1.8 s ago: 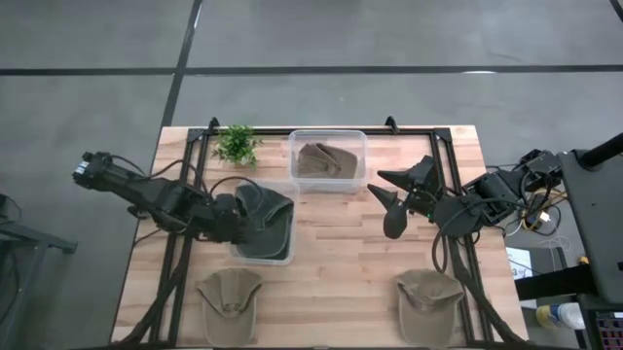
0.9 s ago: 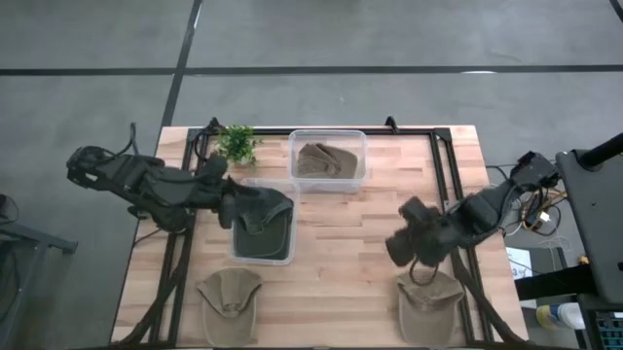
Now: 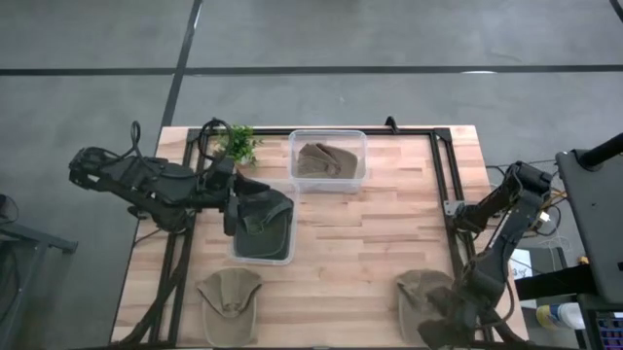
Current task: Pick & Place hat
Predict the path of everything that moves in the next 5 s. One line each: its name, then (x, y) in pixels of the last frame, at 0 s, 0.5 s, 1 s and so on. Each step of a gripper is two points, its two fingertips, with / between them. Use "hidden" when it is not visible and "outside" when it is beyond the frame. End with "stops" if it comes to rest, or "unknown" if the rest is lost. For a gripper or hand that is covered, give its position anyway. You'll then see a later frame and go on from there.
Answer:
tan baseball cap: (428, 307) (428, 307) (428, 307) (419, 305) (399, 298) (380, 280) (363, 246) (337, 206) (326, 163) (322, 146) (323, 151)
robot's right gripper: (448, 347)/(457, 342) (456, 339)/(464, 335) (451, 334)/(460, 331) (440, 328)/(452, 325) (426, 311)/(427, 311) (413, 290)/(414, 290) (403, 258)/(403, 258) (375, 216)/(375, 216) (365, 155)/(365, 155) (354, 116)/(354, 116) (348, 130)/(348, 130)

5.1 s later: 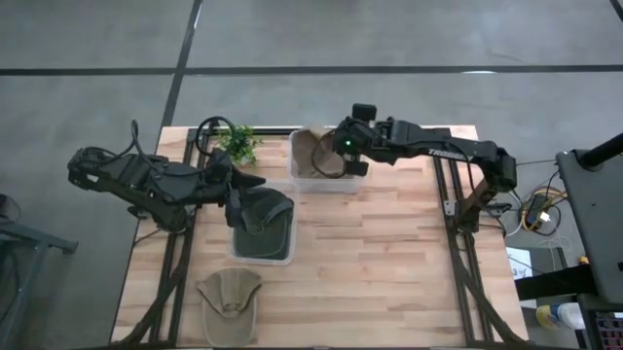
tan baseball cap: (323, 153) (325, 160) (326, 160) (326, 160) (326, 160) (326, 160) (327, 161) (330, 162) stops
robot's right gripper: (347, 134)/(347, 134) (344, 150)/(345, 147) (338, 135)/(343, 121) (330, 150)/(333, 134) (337, 169)/(338, 155) (336, 159)/(337, 149) (339, 153)/(339, 152) (343, 154)/(343, 154) (343, 152)/(344, 145) (341, 138)/(345, 125) (332, 166)/(336, 155)

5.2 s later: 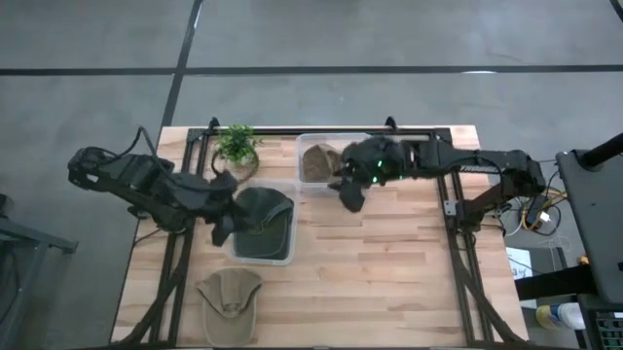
tan baseball cap: (229, 306) (229, 306) (229, 306) (229, 306) (229, 306) (230, 307) (234, 313) (255, 310) (280, 305) (295, 250) (304, 172)
robot's left gripper: (254, 214)/(257, 225) (221, 268)/(228, 275) (217, 297)/(229, 299) (201, 319)/(215, 322) (196, 318)/(209, 321) (198, 317)/(211, 320) (208, 322)/(209, 322) (213, 337)/(214, 337) (239, 342)/(240, 342) (281, 276)/(281, 276) (291, 202)/(291, 201)
robot's right gripper: (329, 185)/(333, 174) (329, 216)/(332, 206) (335, 221)/(336, 209) (341, 222)/(342, 211) (341, 222)/(341, 212) (342, 222)/(342, 214) (341, 221)/(341, 214) (341, 220)/(341, 214) (345, 220)/(345, 214) (372, 203)/(372, 199) (380, 168)/(381, 164)

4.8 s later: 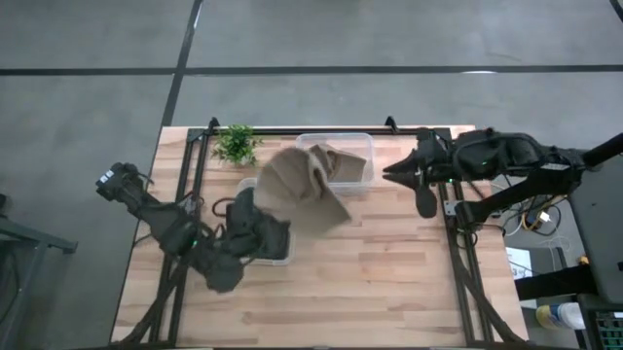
tan baseball cap: (300, 191) (298, 145) (282, 124) (284, 124) (287, 123) (301, 119) (324, 124) (328, 153) (331, 157) stops
robot's left gripper: (290, 224)/(290, 224) (291, 170)/(291, 170) (272, 151)/(272, 151) (273, 152)/(274, 152) (273, 152)/(276, 154) (272, 154)/(281, 159) stops
robot's right gripper: (382, 178)/(382, 174) (360, 169)/(363, 156) (337, 165)/(342, 145) (333, 148)/(336, 139) (336, 143)/(336, 143) (351, 115)/(351, 115) (364, 117)/(364, 117) (350, 136)/(350, 136) (350, 139)/(350, 139) (350, 148)/(350, 148) (353, 150)/(356, 142)

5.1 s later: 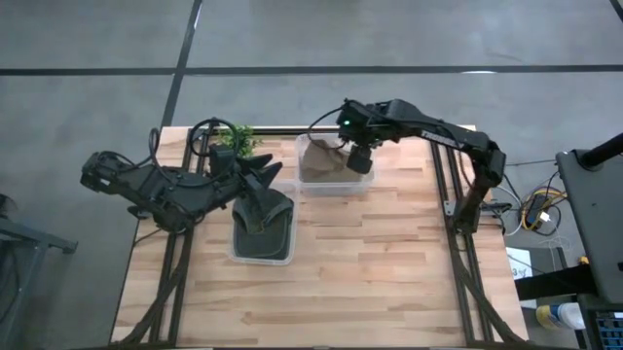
robot's left gripper: (273, 155)/(281, 161) (272, 156)/(276, 159) (277, 175)/(277, 175) (249, 180)/(249, 180) (249, 184)/(249, 184) (238, 187)/(238, 187) (230, 185)/(230, 185) (239, 206)/(239, 206) stops
robot's right gripper: (354, 150)/(358, 139) (349, 154)/(350, 152) (361, 166)/(361, 166) (375, 177)/(375, 177) (376, 191)/(376, 191) (378, 203)/(378, 203) (385, 207)/(385, 207) (391, 218)/(391, 218) stops

